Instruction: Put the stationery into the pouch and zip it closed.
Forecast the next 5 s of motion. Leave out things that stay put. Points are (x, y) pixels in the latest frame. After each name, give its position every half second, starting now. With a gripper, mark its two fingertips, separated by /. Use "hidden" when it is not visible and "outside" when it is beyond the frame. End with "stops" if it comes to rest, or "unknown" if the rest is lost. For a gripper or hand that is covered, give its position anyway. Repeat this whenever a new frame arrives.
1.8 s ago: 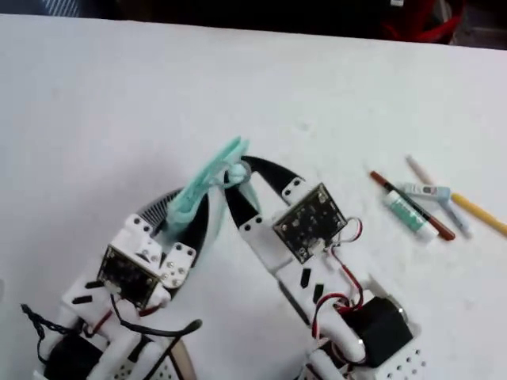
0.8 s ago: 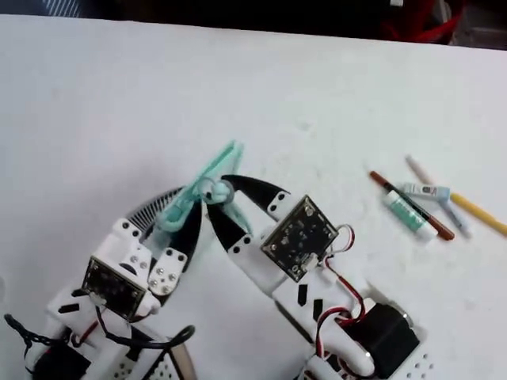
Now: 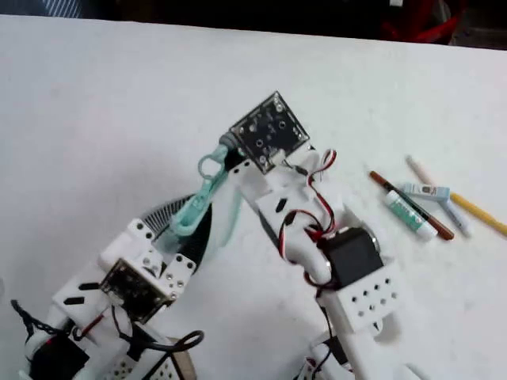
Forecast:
clear zipper pouch with mint trim: (208, 206) (210, 210) (212, 214) (212, 215) (212, 216) (213, 217) (215, 216) (217, 216) stops
left gripper: (198, 193)/(211, 201) (200, 199)/(212, 208) (202, 205)/(214, 214) (202, 206)/(214, 215) (203, 207)/(216, 217) (203, 207)/(216, 218) (205, 207)/(219, 220) (207, 208)/(222, 222) (209, 208)/(224, 224) (213, 206)/(233, 221) (209, 205)/(226, 216)
right gripper: (225, 154)/(233, 137) (275, 130)/(285, 115) (325, 105)/(338, 93) (321, 108)/(339, 95) (226, 150)/(257, 138) (212, 178)/(241, 161) (211, 181)/(235, 166) (210, 184)/(229, 170) (209, 187)/(223, 174) (219, 183)/(229, 171) (218, 183)/(227, 170)

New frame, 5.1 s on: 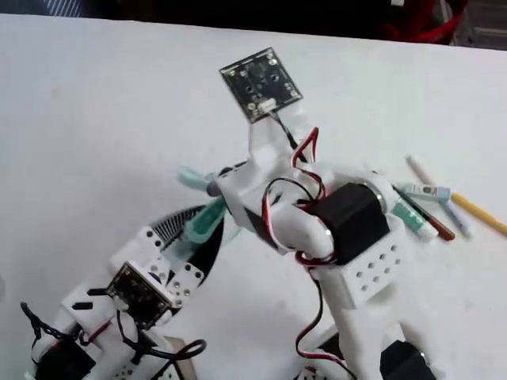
right gripper: (217, 183)/(227, 170) (255, 166)/(271, 154) (242, 173)/(263, 139) (221, 186)/(237, 140) (216, 194)/(224, 151) (217, 196)/(220, 151) (219, 197)/(223, 169) (230, 195)/(235, 176) (244, 192)/(249, 179) (241, 192)/(245, 169) (233, 198)/(237, 171)

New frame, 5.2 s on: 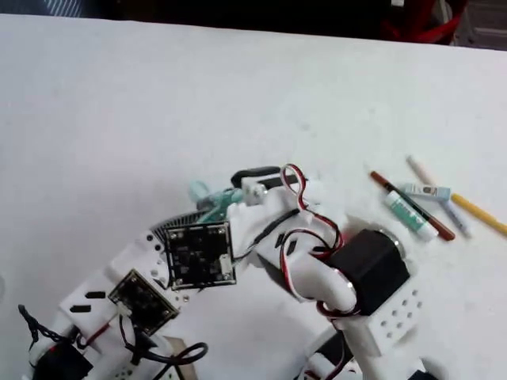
clear zipper pouch with mint trim: (220, 215) (219, 215) (221, 215) (222, 215) (219, 215) (218, 218) (215, 213) (213, 208) stops
left gripper: (208, 211)/(223, 222) (208, 208)/(223, 221) (210, 210)/(224, 222) (212, 211)/(226, 223) (209, 210)/(224, 222) (208, 210)/(222, 222) (203, 206)/(221, 224) (198, 203)/(216, 219) (195, 204)/(212, 211) (197, 205)/(214, 215) (200, 204)/(217, 216)
right gripper: (228, 204)/(232, 179) (215, 203)/(218, 174) (215, 203)/(210, 166) (216, 203)/(210, 169) (214, 201)/(215, 182) (215, 196)/(216, 181) (241, 182)/(244, 172) (255, 171)/(261, 161) (236, 176)/(256, 154) (204, 197)/(228, 164) (199, 203)/(220, 172)

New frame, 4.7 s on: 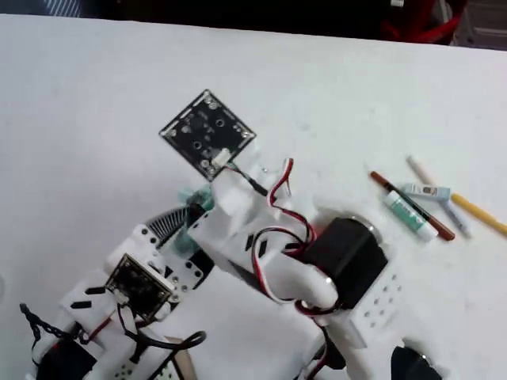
right gripper: (191, 205)/(216, 168) (204, 201)/(223, 174) (201, 207)/(215, 188) (203, 204)/(215, 187) (205, 202)/(215, 186) (210, 196)/(219, 182) (227, 180)/(238, 167) (245, 162)/(254, 151) (216, 191)/(225, 178) (207, 200)/(216, 187) (205, 198)/(214, 185)

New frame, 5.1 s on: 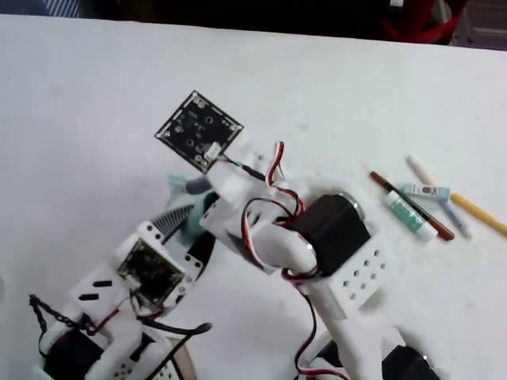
clear zipper pouch with mint trim: (209, 204) (204, 204) (203, 211) (197, 216) (151, 232) (157, 229) (166, 227) (169, 230) (173, 233) stops
left gripper: (200, 204)/(216, 222) (199, 207)/(216, 221) (179, 205)/(204, 215) (193, 212)/(207, 235) (205, 235)/(206, 260) (224, 240)/(218, 259) (219, 226)/(218, 243) (198, 207)/(205, 223) (178, 187)/(193, 203) (170, 181)/(188, 196) (170, 183)/(188, 199)
right gripper: (205, 197)/(214, 184) (221, 190)/(230, 179) (251, 177)/(264, 167) (268, 176)/(288, 134) (262, 182)/(286, 123) (240, 172)/(269, 137) (235, 176)/(259, 165) (245, 195)/(267, 187) (254, 213)/(275, 208) (257, 220)/(276, 217) (259, 220)/(272, 217)

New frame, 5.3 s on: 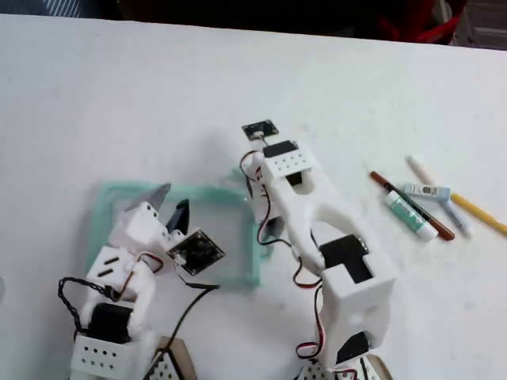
clear zipper pouch with mint trim: (174, 234) (176, 195) (203, 196) (221, 229) (215, 231) (208, 229) (195, 232) (183, 238) (176, 243) (172, 243) (168, 244)
left gripper: (170, 183)/(189, 199) (162, 169)/(202, 189) (132, 155)/(192, 169) (121, 162)/(185, 185) (153, 168)/(204, 212) (154, 170)/(178, 193) (150, 177)/(178, 203) (147, 180)/(185, 208) (146, 179)/(196, 208) (146, 180)/(191, 210) (142, 183)/(174, 210)
right gripper: (264, 222)/(274, 220) (262, 144)/(273, 136) (213, 109)/(232, 95) (163, 136)/(186, 126) (153, 155)/(174, 145) (150, 158)/(173, 148) (142, 172)/(166, 163) (144, 166)/(168, 155) (152, 143)/(175, 127) (144, 148)/(167, 133) (134, 165)/(158, 152)

